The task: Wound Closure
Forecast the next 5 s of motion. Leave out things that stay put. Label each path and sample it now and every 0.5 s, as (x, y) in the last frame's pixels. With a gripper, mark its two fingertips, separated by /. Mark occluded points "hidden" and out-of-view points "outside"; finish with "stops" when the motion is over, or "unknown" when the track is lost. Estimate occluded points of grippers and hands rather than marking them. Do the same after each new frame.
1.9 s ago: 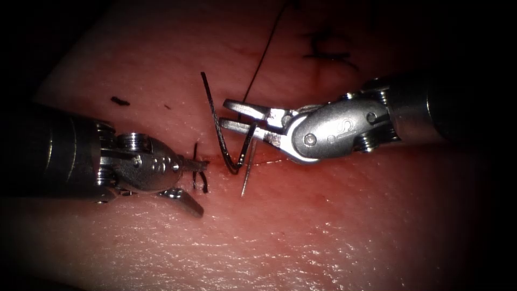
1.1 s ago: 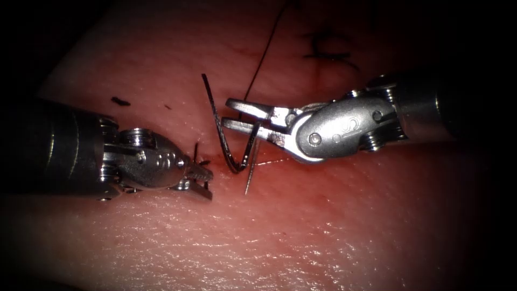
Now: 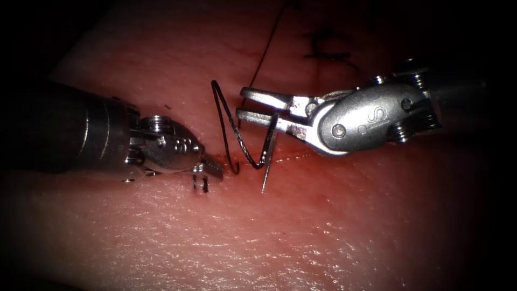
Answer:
curved suture needle: (271, 151) (272, 154) (271, 158) (271, 161) (267, 160) (255, 144) (241, 136) (225, 140) (212, 144) (212, 145) (233, 138)
black suture thread: (242, 108) (242, 112) (240, 112) (239, 116) (234, 118) (221, 104) (208, 97) (195, 101) (192, 105) (197, 104) (221, 90)
left gripper: (223, 170)/(221, 179) (227, 167)/(225, 175) (227, 158)/(225, 166) (228, 158)/(226, 165) (223, 160)/(221, 168) (220, 148)/(219, 169) (214, 141)/(214, 168) (205, 139)/(205, 166) (200, 145)/(202, 173) (198, 149)/(202, 178) (202, 161)/(205, 177)
right gripper: (242, 91)/(237, 113) (242, 94)/(238, 116) (240, 98)/(237, 120) (240, 101)/(235, 123) (237, 102)/(233, 124) (228, 89)/(224, 109) (217, 84)/(212, 103) (203, 93)/(198, 111) (193, 101)/(188, 118) (193, 102)/(189, 119) (211, 99)/(206, 117)

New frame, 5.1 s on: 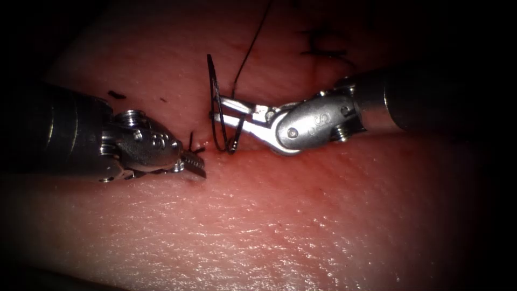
curved suture needle: (238, 136) (238, 131) (237, 125) (236, 121) (230, 118) (219, 114) (219, 108) stops
black suture thread: (227, 86) (226, 82) (225, 77) (223, 74) (216, 74) (208, 80) (211, 77) (209, 75) (207, 75) (209, 74) (212, 75)
left gripper: (204, 164)/(205, 177) (211, 177)/(212, 189) (219, 191)/(220, 201) (223, 203)/(224, 212) (216, 210)/(216, 220) (213, 214)/(213, 223) (214, 216)/(214, 226) (213, 217)/(213, 228) (213, 218)/(212, 230) stops
right gripper: (215, 99)/(211, 116) (214, 93)/(210, 111) (213, 88)/(209, 105) (211, 83)/(207, 100) (205, 79)/(201, 96) (188, 75)/(185, 92) (191, 65)/(188, 79) (189, 66)/(184, 79) (185, 73)/(181, 85) (186, 79)/(183, 88) (188, 86)/(187, 91)

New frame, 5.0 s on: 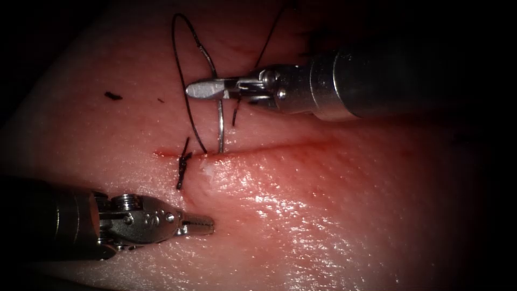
curved suture needle: (217, 106) (213, 115) (205, 131) (197, 147) (192, 168) (190, 192) (191, 197) (202, 178) (218, 150) (224, 143) (227, 145)
black suture thread: (212, 75) (210, 78) (203, 84) (195, 94) (189, 103) (186, 113) (194, 107) (205, 91) (228, 81) (233, 84) (234, 86)
left gripper: (214, 221)/(213, 232) (212, 221)/(212, 233) (212, 226)/(211, 237) (211, 233)/(210, 243) (209, 239)/(208, 249) (209, 246)/(208, 254) (208, 244)/(207, 253) (208, 225)/(207, 235) (205, 196)/(206, 215) (211, 175)/(212, 210) (227, 170)/(227, 222)
right gripper: (188, 86)/(187, 91) (186, 95)/(184, 99) (177, 107)/(175, 112) (169, 126)/(167, 131) (165, 148)/(164, 153) (164, 172)/(163, 177) (168, 175)/(163, 183) (189, 143)/(174, 161) (235, 121)/(221, 142) (278, 121)/(270, 148) (326, 130)/(322, 163)

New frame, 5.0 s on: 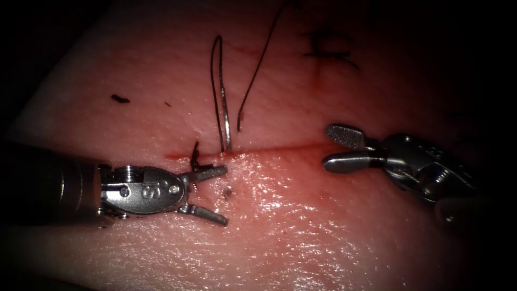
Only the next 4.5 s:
black suture thread: (234, 86) (234, 86) (238, 88) (242, 93) (240, 96) (238, 100) (236, 100) (234, 95) (232, 91) (230, 88)
left gripper: (227, 170)/(227, 222) (244, 171)/(246, 212) (246, 174)/(247, 189) (247, 169)/(246, 183) (248, 158)/(247, 169) (248, 148)/(247, 155) (249, 141)/(247, 146) outside outside outside
right gripper: (326, 130)/(322, 163) (330, 140)/(326, 175) (326, 150)/(322, 188) (270, 195)/(267, 244) (262, 196)/(259, 244) (255, 197)/(250, 244) stops

